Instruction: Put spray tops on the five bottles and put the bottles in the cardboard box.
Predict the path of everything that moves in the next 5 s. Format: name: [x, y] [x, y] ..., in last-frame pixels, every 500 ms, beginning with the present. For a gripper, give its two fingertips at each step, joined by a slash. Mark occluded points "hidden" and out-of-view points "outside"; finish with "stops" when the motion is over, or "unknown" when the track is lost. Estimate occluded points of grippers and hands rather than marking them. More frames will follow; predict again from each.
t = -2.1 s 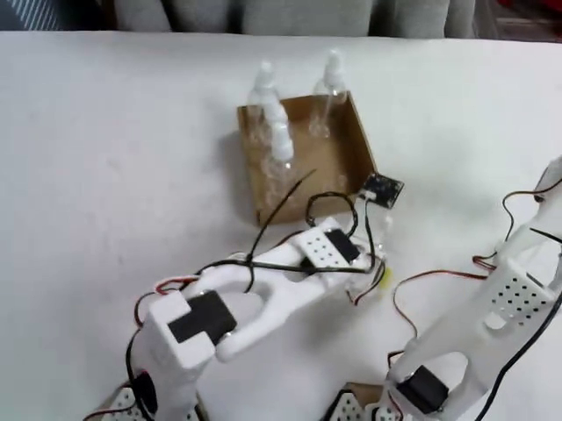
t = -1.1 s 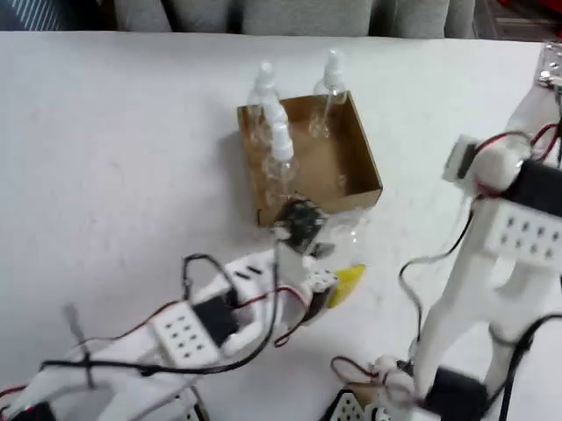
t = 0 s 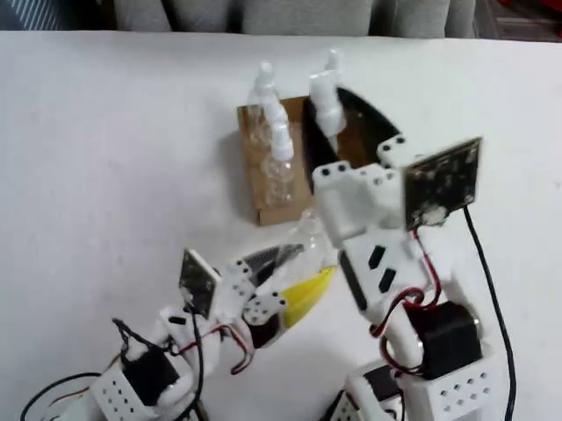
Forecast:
white spray top: [328, 109] [332, 119] [337, 130] [334, 131] [332, 133] [327, 141] [319, 183] [318, 204] [321, 203] hidden [312, 198]
left gripper: [304, 247]/[335, 267] [303, 248]/[334, 269] [302, 249]/[333, 271] [302, 249]/[333, 271] [302, 249]/[333, 272] [302, 249]/[332, 273] [300, 249]/[329, 277] [301, 249]/[329, 276] [302, 249]/[331, 274] [303, 250]/[333, 273] [296, 242]/[328, 262]
right gripper: [307, 97]/[337, 87] [311, 109]/[343, 96] [315, 120]/[350, 104] [313, 122]/[346, 107] [311, 123]/[343, 110] [308, 132]/[338, 123] [301, 170]/[332, 159] [312, 181]/[334, 172] [321, 168]/[332, 165] [323, 173]/[334, 171] [332, 199]/[343, 196]

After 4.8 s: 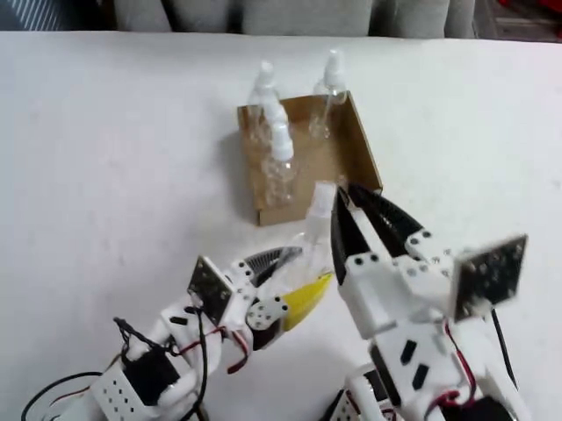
clear plastic bottle: [298, 261] [286, 246] [273, 234] [263, 225] [268, 226] [272, 227] [276, 228] [276, 228] [278, 233] [284, 236] [291, 240]
white spray top: [321, 204] [298, 188] [279, 174] [267, 166] [268, 167] [269, 168] [270, 168] [268, 168] [271, 175] [280, 177] [289, 180]
left gripper: [302, 250]/[334, 272] [286, 230]/[319, 248] [270, 218]/[310, 230] [260, 210]/[301, 221] [261, 211]/[304, 222] [262, 213]/[306, 223] [263, 214]/[309, 225] [263, 214]/[308, 225] [270, 221]/[321, 285] [272, 221]/[323, 284] [274, 221]/[325, 283]
right gripper: [338, 187]/[350, 183] [322, 218]/[334, 216] [272, 236]/[326, 211] [262, 223]/[329, 196] [257, 219]/[317, 192] [252, 215]/[304, 189] [248, 210]/[292, 185] [246, 209]/[289, 185] [249, 217]/[292, 194] [256, 219]/[300, 197] [264, 221]/[308, 200]

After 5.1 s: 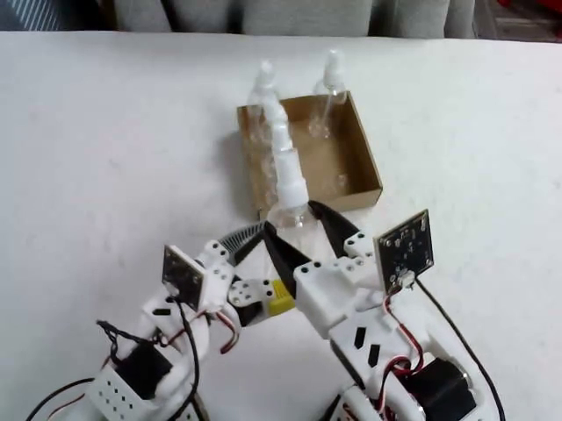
clear plastic bottle: [292, 240] [312, 226] [329, 215] [335, 212] [324, 222] [314, 231] [305, 234] [305, 216] [319, 187] [338, 162] [338, 159]
white spray top: [291, 181] [316, 167] [337, 156] [345, 153] [334, 164] [326, 177] [333, 196] [349, 196] [361, 170] [366, 136] [356, 128]
left gripper: [275, 221]/[326, 283] [277, 221]/[327, 280] [279, 222]/[304, 249] [284, 228]/[291, 232] [294, 242]/[299, 250] [303, 255]/[307, 265] [308, 264]/[312, 272] stops
right gripper: [265, 222]/[309, 201] [286, 204]/[333, 188] [305, 188]/[351, 178] [312, 184]/[358, 177] [303, 195]/[348, 186] [294, 206]/[340, 197] [290, 221]/[342, 210] [298, 207]/[353, 202] [314, 175]/[366, 173] [328, 141]/[376, 141] [326, 136]/[370, 137]

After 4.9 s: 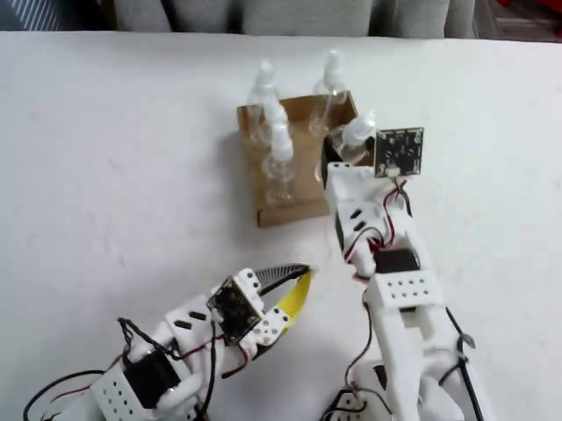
white spray top: [357, 130] [351, 118] [347, 118] [347, 123] [348, 124] [354, 127] [355, 128] stops
left gripper: [309, 267]/[312, 270] [309, 267]/[311, 271] [309, 267]/[311, 271] [308, 266]/[310, 270] [305, 262]/[306, 267] [305, 262]/[306, 267] [305, 262]/[306, 267] [304, 262]/[306, 266] [302, 260]/[305, 264] [300, 258]/[303, 262] [299, 257]/[302, 261]
right gripper: [327, 137]/[371, 138] [324, 134]/[365, 133] [324, 138]/[364, 136] [324, 143]/[364, 140] [326, 144]/[365, 141] [332, 146]/[369, 143] stops

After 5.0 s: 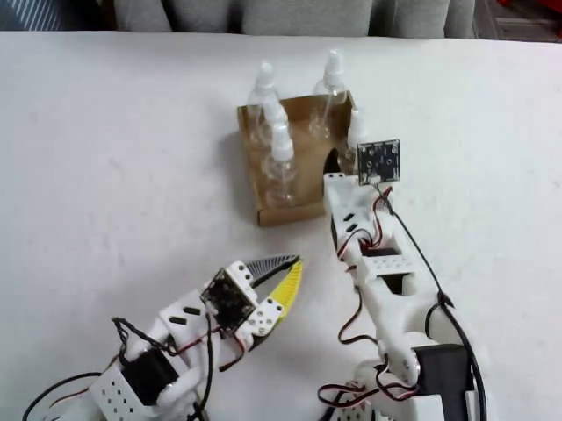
white spray top: [357, 131] [358, 125] [356, 116] [359, 118] [360, 119] [354, 119] [350, 119] hidden hidden [350, 120] [350, 120]
left gripper: [299, 257]/[302, 261] [299, 257]/[302, 261] [295, 253]/[298, 257] [294, 253]/[298, 256] [294, 253]/[298, 256] [294, 253]/[298, 256] [292, 252]/[295, 255] [286, 250]/[290, 254] [258, 241]/[263, 244] [206, 240]/[212, 242] [177, 251]/[183, 253]
right gripper: [335, 148]/[371, 145] [333, 145]/[371, 142] [331, 137]/[371, 136] [332, 138]/[374, 138] [332, 139]/[376, 139] [331, 133]/[382, 137] [335, 122]/[395, 129] [347, 103]/[418, 111] [369, 112]/[418, 118] [379, 171]/[398, 172] [371, 226]/[387, 227]

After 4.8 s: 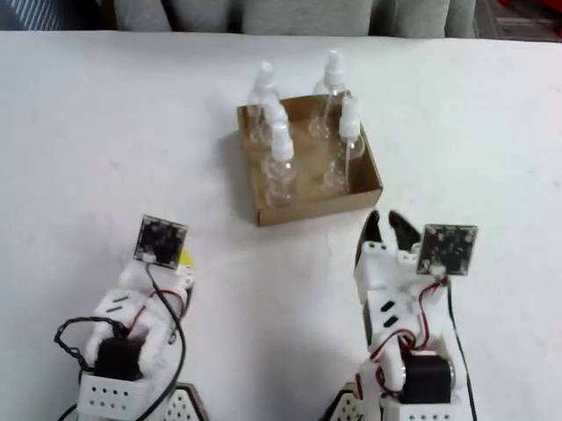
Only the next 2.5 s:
left gripper: [178, 246]/[184, 248] [174, 259]/[180, 260] [171, 272]/[177, 275] [171, 282]/[177, 285] stops
right gripper: [375, 210]/[392, 210] [365, 250]/[381, 252] [360, 279]/[376, 282] [361, 287]/[377, 289] stops

